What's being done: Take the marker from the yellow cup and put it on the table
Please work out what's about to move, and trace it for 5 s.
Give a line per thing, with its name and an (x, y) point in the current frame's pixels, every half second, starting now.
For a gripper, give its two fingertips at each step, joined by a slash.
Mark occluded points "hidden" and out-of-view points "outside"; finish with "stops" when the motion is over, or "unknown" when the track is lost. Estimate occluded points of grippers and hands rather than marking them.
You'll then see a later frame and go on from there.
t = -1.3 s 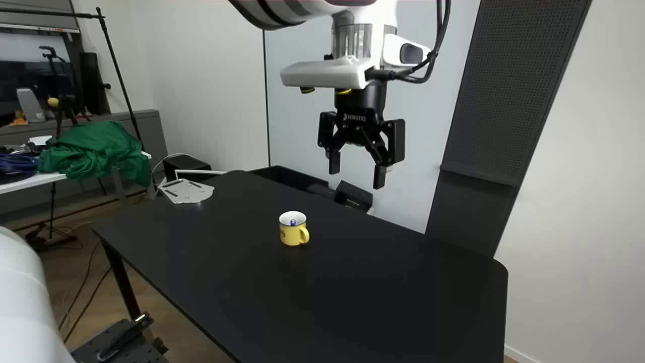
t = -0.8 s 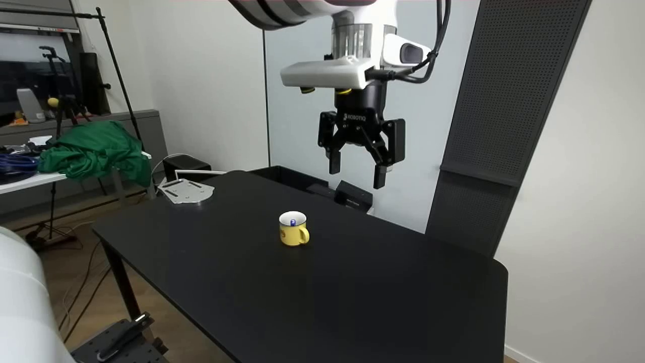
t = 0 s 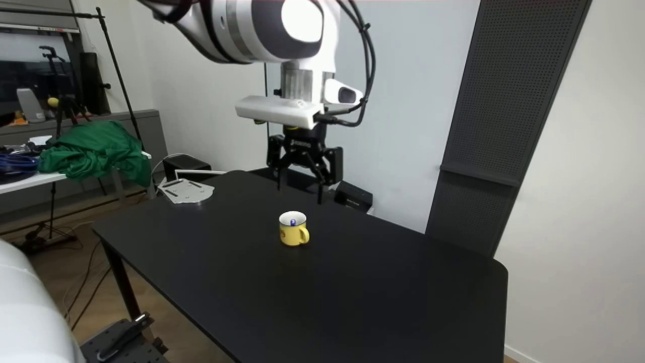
gripper: (322, 201)/(286, 189) (279, 202)/(246, 194) (284, 200)/(251, 193) (280, 212)/(252, 209) (277, 226)/(252, 224) (279, 228)/(255, 225) (275, 235)/(251, 230) (281, 225)/(257, 221) (282, 224)/(258, 220) (285, 222)/(261, 218) (301, 215)/(277, 211)

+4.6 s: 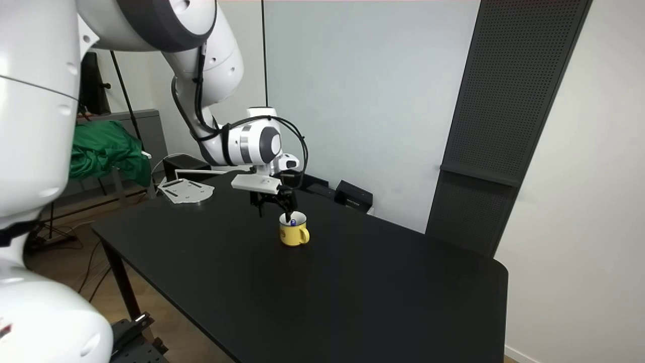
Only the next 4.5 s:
blue marker: (293, 226) (293, 226) (293, 226) (293, 226) (292, 225) (291, 222) (290, 202) (279, 190) (269, 201) (264, 209)
gripper: (288, 220)/(264, 216) (302, 215)/(279, 211) (305, 218)/(281, 213) (303, 225)/(283, 221) (295, 224)/(287, 222) (293, 222)/(288, 221) (291, 201)/(285, 200) (282, 188)/(276, 188) (267, 197)/(261, 197) (268, 220)/(262, 219)

